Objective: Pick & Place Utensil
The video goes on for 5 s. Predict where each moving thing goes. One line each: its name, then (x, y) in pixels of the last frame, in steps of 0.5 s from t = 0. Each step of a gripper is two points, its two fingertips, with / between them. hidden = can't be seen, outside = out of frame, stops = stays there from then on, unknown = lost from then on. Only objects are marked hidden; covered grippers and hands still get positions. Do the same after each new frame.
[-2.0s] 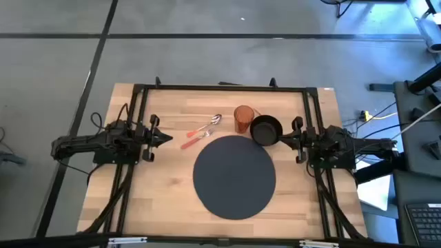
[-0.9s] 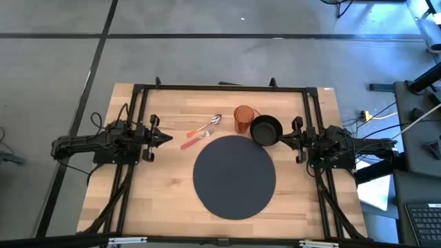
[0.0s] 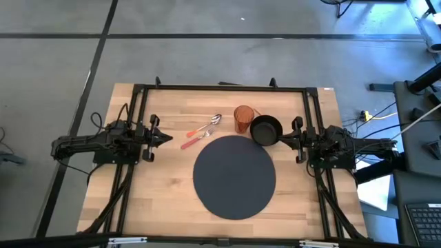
robot's left gripper: (172, 138)/(172, 138) (172, 138)/(172, 138) (172, 138)/(172, 138) (172, 138)/(172, 138) (172, 138)/(172, 138) (172, 138)/(172, 138) (172, 138)/(172, 138) (172, 138)/(172, 138) (172, 138)/(172, 138) (170, 134)/(170, 134) (169, 119)/(169, 119)

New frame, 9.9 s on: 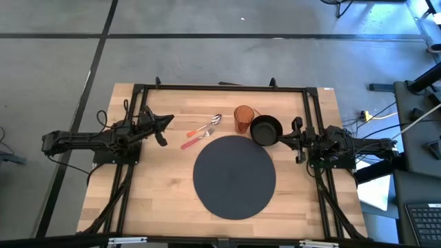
robot's right gripper: (278, 139)/(278, 138) (278, 139)/(278, 138) (278, 139)/(278, 138) (278, 139)/(278, 138) (281, 137)/(280, 136) (277, 134)/(278, 133) (270, 141)/(271, 136) (267, 149)/(269, 135) (265, 149)/(267, 136) stops

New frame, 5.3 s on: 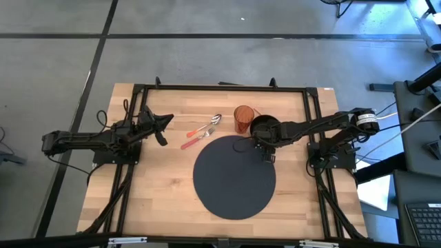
black bowl: (266, 130) (269, 127) (269, 126) (271, 138) (256, 152) (242, 165) (236, 170) stops
robot's right gripper: (264, 146)/(265, 140) (266, 143)/(266, 143) (265, 144)/(265, 143) (268, 156)/(268, 156) (246, 178)/(246, 177) (240, 188)/(240, 187) (240, 188)/(240, 187) (241, 190)/(240, 184) (243, 182)/(241, 176) (262, 165)/(261, 165) (263, 154)/(263, 153)

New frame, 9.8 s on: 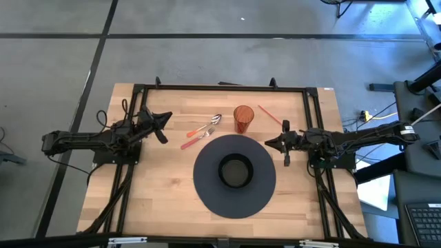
orange translucent cup: (243, 118) (243, 118) (243, 118) (243, 118) (243, 118) (243, 118) (243, 118) (243, 118) (244, 120) (250, 127) (256, 136)
robot's right gripper: (265, 143)/(265, 142) (265, 143)/(265, 142) (265, 143)/(265, 142) (265, 137)/(266, 136) (262, 128)/(263, 127) (249, 131)/(249, 122) (247, 126)/(248, 115) (245, 128)/(246, 117) (244, 127)/(245, 119) (243, 120)/(243, 119) (260, 141)/(261, 141)

